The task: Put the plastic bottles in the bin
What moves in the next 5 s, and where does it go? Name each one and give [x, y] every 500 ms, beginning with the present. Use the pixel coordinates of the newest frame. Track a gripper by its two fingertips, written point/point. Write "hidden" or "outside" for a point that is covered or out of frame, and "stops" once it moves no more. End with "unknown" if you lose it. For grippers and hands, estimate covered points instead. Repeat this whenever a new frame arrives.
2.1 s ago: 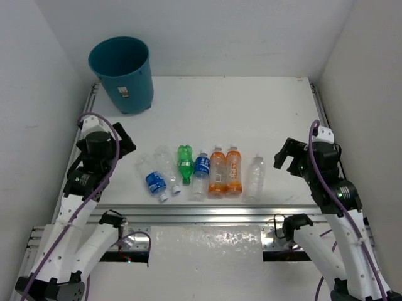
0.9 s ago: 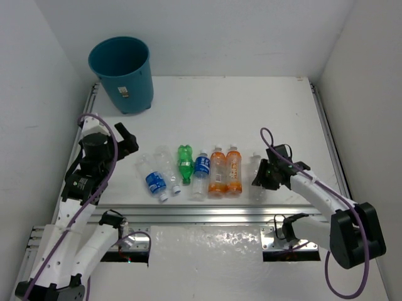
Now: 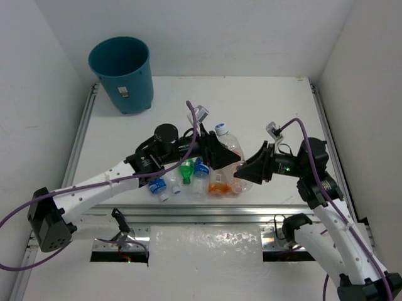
clear bottle without label: [233, 158] [186, 108] [112, 38] hidden hidden [132, 75] [129, 81] [127, 85] hidden hidden hidden
orange bottle: [234, 171] [234, 171] [234, 171] [234, 171] [234, 171] [240, 166] [246, 151] [237, 142] [227, 131] [116, 51] [122, 65]
robot's left gripper: [229, 148]/[240, 157] [206, 104]/[215, 104] [82, 15]/[91, 6] [100, 34]/[122, 23] [109, 65]/[131, 50] [142, 124]/[162, 115] [193, 140]/[210, 141] [232, 141]/[241, 152] [219, 111]/[225, 112] [92, 30]/[98, 23] [91, 42]/[110, 28]
robot's right gripper: [235, 173]/[236, 168] [238, 162]/[250, 153] [246, 164]/[262, 160] [242, 173]/[259, 171] [229, 165]/[247, 167] [236, 175]/[246, 176] [244, 158]/[250, 157] [234, 163]/[238, 159] [235, 163]/[249, 150] [247, 166]/[265, 157] [235, 169]/[252, 163]

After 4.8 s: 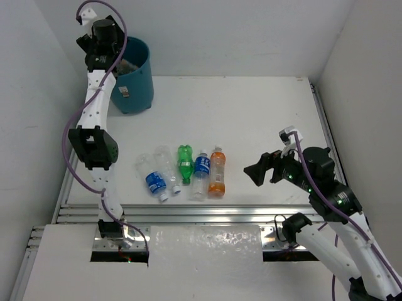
orange bottle: [122, 65] hidden [122, 80] stops
orange bottle: [217, 172] [217, 172] [223, 174] [235, 171] [233, 164] [213, 126] [154, 61] [120, 50] [125, 65] stops
clear bottle with blue label: [200, 176] [200, 176] [201, 176] [206, 176] [216, 176] [218, 177] [211, 177] [208, 177] [216, 177] [221, 176] [225, 156]
robot's left gripper: [96, 49]/[115, 34] [93, 70]/[113, 54] [120, 121]/[140, 111] [165, 131]/[183, 129] [226, 147]/[235, 156] [234, 140]/[238, 143] [124, 35]/[132, 30] [95, 43]/[112, 30] [81, 32]/[101, 16] [123, 107]/[139, 99] [190, 142]/[203, 145]
robot's right gripper: [245, 168]/[263, 159] [219, 171]/[238, 171] [215, 173]/[229, 173] [232, 170]/[241, 169] [231, 166]/[237, 159] [229, 172]/[242, 157] [248, 163]/[269, 156] [250, 170]/[271, 163] [220, 178]/[240, 177] [216, 184]/[228, 183] [223, 168]/[230, 164]

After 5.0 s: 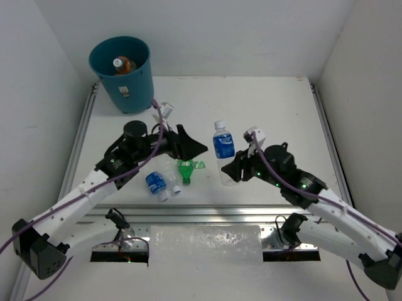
clear bottle with blue label: [225, 154] [228, 151] [163, 61] [128, 60] [114, 54] [118, 50] [120, 56] stops
green bottle: [185, 164] [185, 164] [185, 164] [185, 164] [185, 164] [185, 164] [186, 164] [197, 162] [216, 161] [218, 169] [209, 142]
robot's left gripper: [195, 144]/[207, 148] [234, 162]/[236, 165] [150, 57]/[159, 53] [96, 49]/[104, 44] [89, 43]/[109, 31] [97, 93]/[116, 80] [115, 141]/[135, 133] [120, 141]/[140, 134] [175, 148]/[189, 149] [222, 156]/[229, 165] [211, 134]/[221, 138]
robot's right gripper: [223, 167]/[230, 163] [227, 176]/[232, 168] [239, 174]/[256, 159] [241, 181]/[258, 167] [234, 179]/[251, 167] [197, 169]/[216, 165] [178, 160]/[197, 156] [186, 165]/[197, 163] [210, 166]/[219, 159] [214, 179]/[219, 167] [221, 174]/[234, 156]

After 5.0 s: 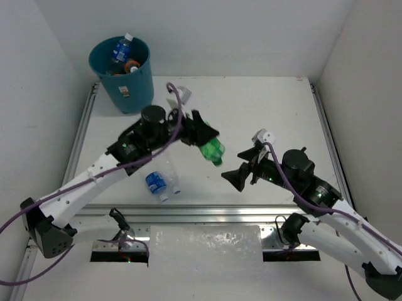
clear bottle with blue label: [120, 56] [120, 56] [119, 57] [116, 67] [114, 73] stops
green bottle: [209, 142] [131, 63] [113, 55] [118, 56] [119, 59] stops
clear bottle without label: [168, 169] [168, 169] [168, 169] [168, 169] [168, 169] [168, 169] [181, 165] [208, 158] [210, 144] [169, 99] [97, 42]
robot's left gripper: [206, 127]/[216, 131] [97, 34]/[110, 23] [94, 49]/[113, 37] [86, 55]/[107, 39] [108, 130]/[128, 121] [110, 144]/[130, 134] [112, 143]/[132, 134] [163, 146]/[179, 145] [217, 143]/[221, 145] [126, 59]/[135, 53] [83, 45]/[94, 37]
robot's right gripper: [223, 172]/[237, 155] [242, 166]/[263, 155] [247, 172]/[267, 160] [211, 176]/[229, 167] [178, 172]/[193, 165] [168, 172]/[181, 166] [176, 172]/[188, 167] [204, 161]/[215, 157] [207, 166]/[213, 157] [226, 160]/[244, 152] [231, 171]/[249, 163]

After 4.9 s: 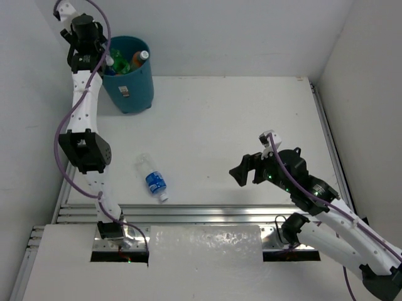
clear bottle without label: [97, 41] [98, 47] [99, 50] [99, 50] [99, 50] [99, 50] [99, 50] [99, 50] hidden hidden hidden
clear bottle with blue label: [152, 177] [152, 177] [152, 177] [161, 177] [194, 159] [215, 152] [215, 152] [163, 74] [117, 42] [124, 66] [124, 68]
robot's left gripper: [83, 40]/[92, 32] [75, 44]/[95, 29] [66, 108]/[89, 92] [92, 136]/[115, 124] [153, 139]/[166, 137] [215, 148]/[220, 155] [218, 145]/[219, 147] [159, 72]/[168, 69] [103, 33]/[112, 27] [97, 38]/[119, 27] [105, 42]/[128, 33]
robot's right gripper: [231, 170]/[249, 163] [224, 172]/[241, 165] [160, 169]/[177, 160] [154, 185]/[163, 179] [201, 165]/[211, 159] [212, 170]/[219, 159] [212, 172]/[219, 161] [230, 168]/[247, 155] [238, 174]/[257, 162] stops

